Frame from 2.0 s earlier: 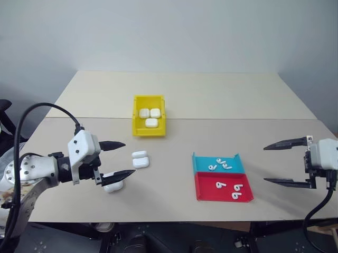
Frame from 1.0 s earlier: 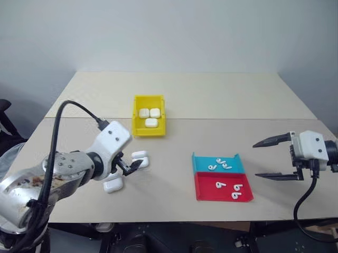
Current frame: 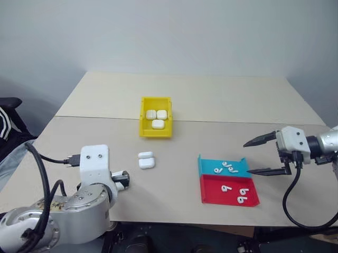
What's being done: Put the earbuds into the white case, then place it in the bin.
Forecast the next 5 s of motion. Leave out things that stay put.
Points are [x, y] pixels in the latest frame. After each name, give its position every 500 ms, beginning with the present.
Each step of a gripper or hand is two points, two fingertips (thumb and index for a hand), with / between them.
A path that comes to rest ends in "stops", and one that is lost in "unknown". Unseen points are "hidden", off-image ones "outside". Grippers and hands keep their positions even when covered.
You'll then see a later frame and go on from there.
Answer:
white earbud case: [118, 181] [118, 182] [118, 182] [118, 182] [118, 182] [118, 182] [115, 179] [108, 161] [154, 134] [180, 149] [181, 161]
left gripper: [95, 174]/[127, 173] [99, 180]/[130, 179] [101, 181]/[131, 181] [103, 182]/[131, 181] [105, 182]/[133, 181] [106, 182]/[133, 181] [105, 182]/[126, 180] [98, 161]/[118, 165] [147, 127]/[164, 142] [174, 140]/[190, 159] [179, 150]/[192, 174]
right gripper: [243, 146]/[246, 171] [245, 152]/[249, 178] [247, 155]/[251, 181] [249, 157]/[252, 183] [249, 157]/[253, 184] [249, 157]/[253, 183] [250, 156]/[253, 183] [248, 151]/[251, 178] [244, 147]/[246, 176] [245, 158]/[250, 187] [246, 176]/[249, 201]

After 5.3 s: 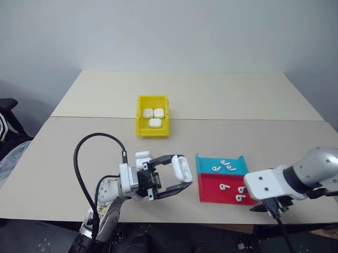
white earbud case: [182, 169] [185, 170] [187, 174] [189, 178] stops
white earbud: [240, 198] [240, 198] [240, 198] [239, 197] [234, 195] [230, 201] stops
left gripper: [182, 157]/[192, 182] [185, 157]/[195, 183] [187, 161]/[197, 188] [190, 164]/[198, 191] stops
right gripper: [247, 187]/[249, 210] [240, 186]/[242, 205] [238, 188]/[239, 206] [237, 189]/[239, 205] [236, 192]/[238, 199] [236, 193]/[238, 198] [237, 187]/[238, 196] [237, 184]/[239, 194] [238, 183]/[240, 193] stops

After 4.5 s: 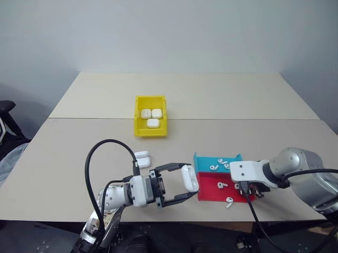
white earbud case: [190, 179] [190, 179] [190, 179] [191, 175] [191, 169] [191, 167] [191, 167] [192, 168] [185, 169] [177, 175] [177, 179]
white earbud: [239, 187] [239, 187] [239, 186] [235, 173] [223, 142] [210, 135] [199, 148] [195, 157] [187, 161] [178, 167] [178, 171]
left gripper: [190, 165]/[198, 192] [190, 165]/[198, 192] [190, 165]/[198, 192] [191, 161]/[200, 188] [192, 154]/[202, 184] [193, 151]/[203, 183] [193, 151]/[203, 183] [194, 152]/[204, 185] [187, 155]/[196, 184] [178, 162]/[186, 189] [178, 166]/[186, 192]
right gripper: [238, 183]/[240, 192] [238, 183]/[239, 191] [238, 184]/[239, 190] [234, 170]/[235, 177] [220, 137]/[219, 147] [206, 129]/[205, 141] [195, 142]/[196, 154] [190, 146]/[193, 165] [197, 143]/[201, 161] [207, 143]/[209, 156] [207, 151]/[214, 161]

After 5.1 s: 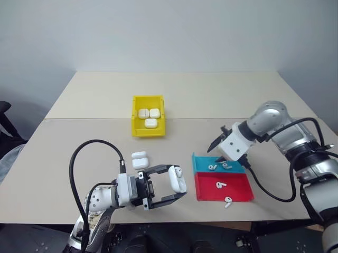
white earbud case: [177, 179] [175, 180] [174, 180] [174, 180] [175, 180] [175, 180] [175, 180] [176, 179] [179, 174] [186, 163] [193, 151]
white earbud: [178, 172] [175, 172] [175, 172] [175, 172] [176, 173] [176, 173] [176, 172] [177, 172] [180, 167] [186, 155] [193, 144]
white earbud: [213, 168] [213, 168] [213, 168] [213, 168] [213, 168] [213, 168] [212, 167] [211, 167] [210, 163] [209, 155] [209, 147]
left gripper: [178, 167]/[186, 193] [175, 167]/[184, 192] [175, 167]/[183, 192] [175, 167]/[183, 192] [175, 167]/[183, 193] [175, 167]/[183, 193] [176, 167]/[184, 192] [176, 166]/[185, 192] [179, 161]/[188, 187] [185, 150]/[196, 177] [192, 138]/[205, 166]
right gripper: [207, 152]/[215, 162] [206, 161]/[217, 168] [206, 164]/[216, 170] [206, 166]/[215, 171] [208, 166]/[214, 170] [210, 166]/[214, 170] [209, 166]/[213, 170] [209, 166]/[213, 170] [208, 161]/[211, 167] [208, 152]/[209, 160] [208, 142]/[206, 153]

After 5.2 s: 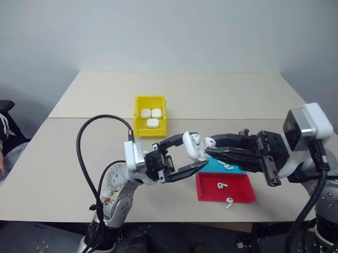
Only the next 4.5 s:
white earbud case: [196, 147] [196, 147] [195, 148] [197, 149] [207, 152] [214, 156] [213, 152] [210, 144] hidden hidden
white earbud: [195, 139] [196, 140] [195, 141] [197, 141] [208, 145] [215, 149] hidden hidden hidden hidden
white earbud: [209, 143] [203, 150] [202, 152] [203, 154] [212, 157] [219, 160] hidden hidden hidden hidden
left gripper: [194, 134]/[208, 162] [194, 134]/[207, 163] [194, 135]/[206, 164] [195, 136]/[208, 165] [204, 139]/[216, 167] [210, 142]/[222, 168] [209, 138]/[221, 164] [195, 126]/[210, 147] [168, 110]/[190, 123] [141, 94]/[169, 98]
right gripper: [208, 138]/[205, 151] [202, 145]/[200, 157] [201, 145]/[199, 159] [201, 144]/[201, 159] [197, 138]/[197, 144] [191, 143]/[192, 146] [204, 140]/[205, 142] [214, 123]/[214, 125] [218, 125]/[218, 127] [222, 127]/[222, 129]
human hand: [2, 166]/[4, 173] outside [13, 158]/[7, 164] outside outside outside outside outside outside outside

